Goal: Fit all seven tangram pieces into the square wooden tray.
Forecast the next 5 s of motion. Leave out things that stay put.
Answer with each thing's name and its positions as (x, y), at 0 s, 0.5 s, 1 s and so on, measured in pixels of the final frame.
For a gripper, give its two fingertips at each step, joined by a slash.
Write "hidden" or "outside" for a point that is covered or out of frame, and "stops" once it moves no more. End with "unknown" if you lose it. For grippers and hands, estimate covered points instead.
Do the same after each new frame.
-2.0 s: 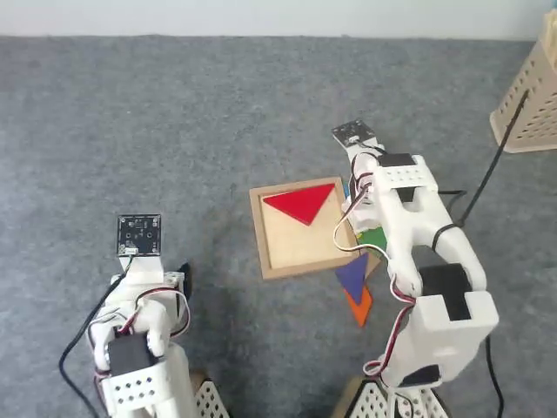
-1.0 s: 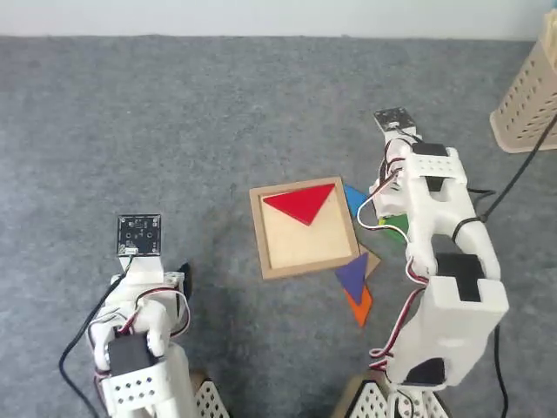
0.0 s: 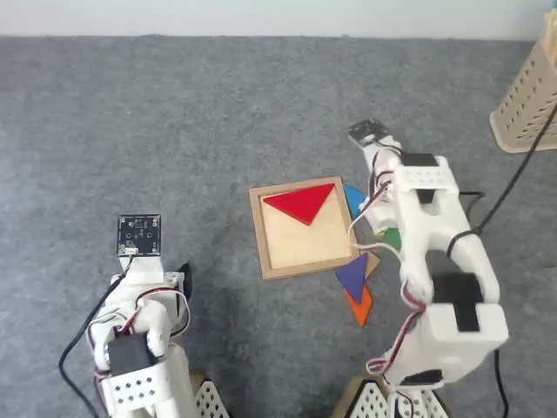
yellow triangle: (396, 219) hidden hidden (392, 224) (386, 226) (385, 226) (390, 231) (396, 227) (399, 226) (399, 226) (398, 233)
green square: (397, 240) (395, 240) (395, 241) (396, 245) (398, 250) (400, 252) (400, 252) (400, 251) (399, 251) (399, 251) (401, 262)
right gripper: (382, 228)/(406, 212) (379, 236)/(402, 217) (378, 237)/(401, 218) (379, 231)/(402, 212) (379, 246)/(399, 225) (376, 252)/(395, 229) (378, 231)/(400, 214) (390, 201)/(414, 196) (400, 186)/(425, 187) (400, 210)/(424, 205) (396, 243)/(419, 232)

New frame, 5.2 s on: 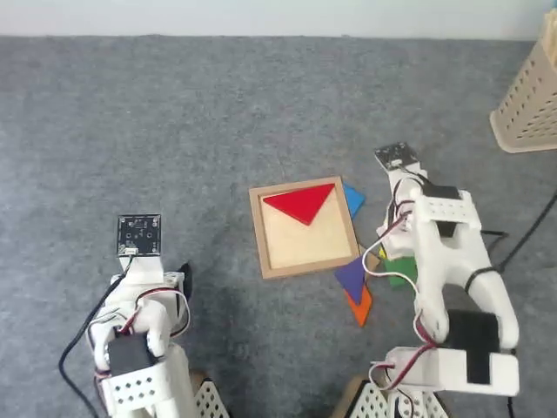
yellow triangle: (398, 238) hidden hidden hidden hidden hidden (387, 216) (387, 214) (390, 217) (393, 221) (395, 227)
right gripper: (394, 253)/(418, 242) (385, 258)/(407, 242) (382, 260)/(404, 242) (380, 253)/(402, 237) (375, 235)/(398, 223) (370, 217)/(394, 208) (366, 204)/(392, 198) (366, 197)/(392, 195) (371, 203)/(397, 202) (370, 215)/(396, 208) (369, 230)/(396, 219)

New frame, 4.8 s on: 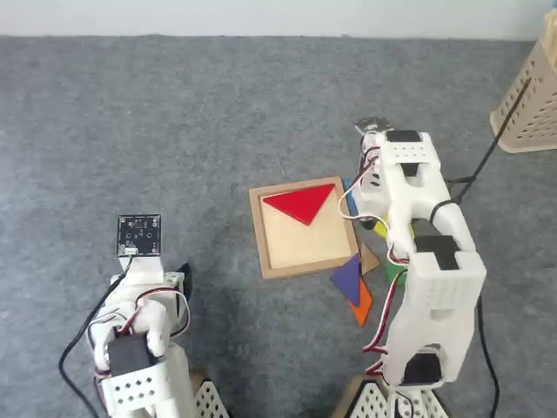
yellow triangle: (394, 225) (395, 231) (394, 234) (392, 236) (391, 239) (391, 239) (391, 239) (394, 243) (402, 256) (407, 261) (408, 259)
green square: (400, 269) (401, 270) (402, 271) (402, 272) (402, 273) (402, 273) (402, 273) (402, 274) (405, 285) (407, 294) (408, 296)
right gripper: (369, 227)/(396, 217) (369, 235)/(395, 222) (370, 240)/(395, 225) (370, 246)/(395, 229) (371, 249)/(394, 231) (370, 246)/(393, 228) (369, 242)/(393, 225) (377, 233)/(400, 219) (386, 239)/(408, 224) (392, 244)/(413, 229) (397, 242)/(417, 226)

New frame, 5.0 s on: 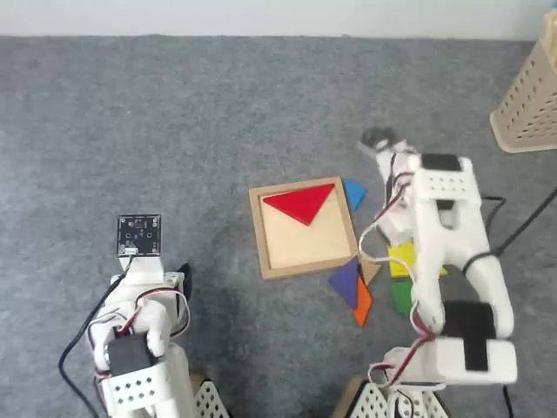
yellow triangle: (408, 259) (408, 260) (413, 259) (411, 256) (409, 253) (409, 251) hidden hidden hidden (416, 211) (416, 209)
green square: (408, 296) (408, 296) (408, 295) (409, 295) (409, 294) (408, 291) (400, 259) (394, 237) (391, 234) stops
right gripper: (397, 242)/(417, 226) (400, 276)/(418, 256) (396, 267)/(416, 249) (402, 273)/(421, 255) (408, 283)/(425, 264) (405, 293)/(423, 273) (394, 258)/(415, 241) (388, 230)/(409, 215) (387, 222)/(408, 207) (392, 213)/(413, 198) (391, 206)/(414, 192)

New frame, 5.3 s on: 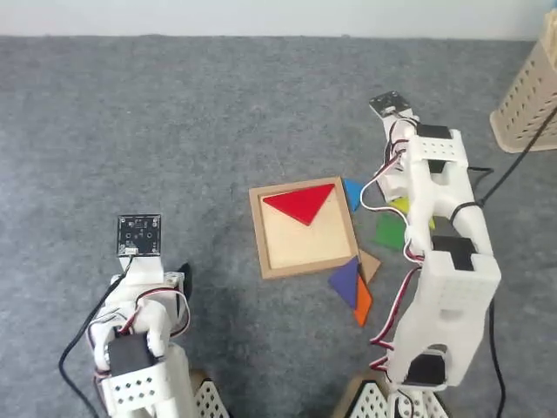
yellow triangle: (416, 207) (408, 211) (408, 211) (406, 211) (405, 212) (405, 213) (406, 214) (405, 215) (405, 213) (399, 208) (365, 215)
green square: (391, 231) (391, 231) (391, 231) (390, 231) (390, 231) (390, 231) (390, 232) (390, 234) (389, 239) stops
right gripper: (391, 201)/(414, 189) (386, 205)/(409, 192) (386, 204)/(411, 192) (380, 209)/(410, 195) (378, 209)/(410, 195) (379, 210)/(410, 195) (380, 215)/(411, 197) (380, 219)/(410, 199) (381, 215)/(410, 199) (376, 211)/(405, 197) (341, 219)/(370, 203)

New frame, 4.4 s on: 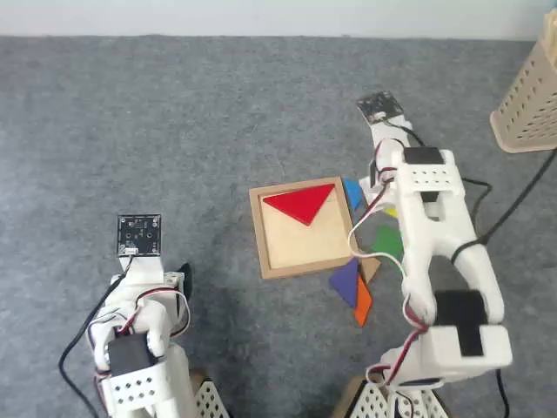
yellow triangle: (406, 206) (372, 214) (337, 221) (332, 221) (332, 222) (332, 224) (331, 223) stops
purple triangle: (347, 281) (347, 281) (347, 281) (345, 281) (341, 282) (336, 283) stops
right gripper: (383, 209)/(412, 196) (348, 217)/(377, 201) (313, 225)/(343, 207) (308, 226)/(338, 208) (306, 228)/(338, 208) (315, 222)/(345, 205) (316, 224)/(346, 209) (319, 219)/(348, 206) (367, 219)/(395, 210) (354, 280)/(379, 261) (348, 303)/(372, 283)

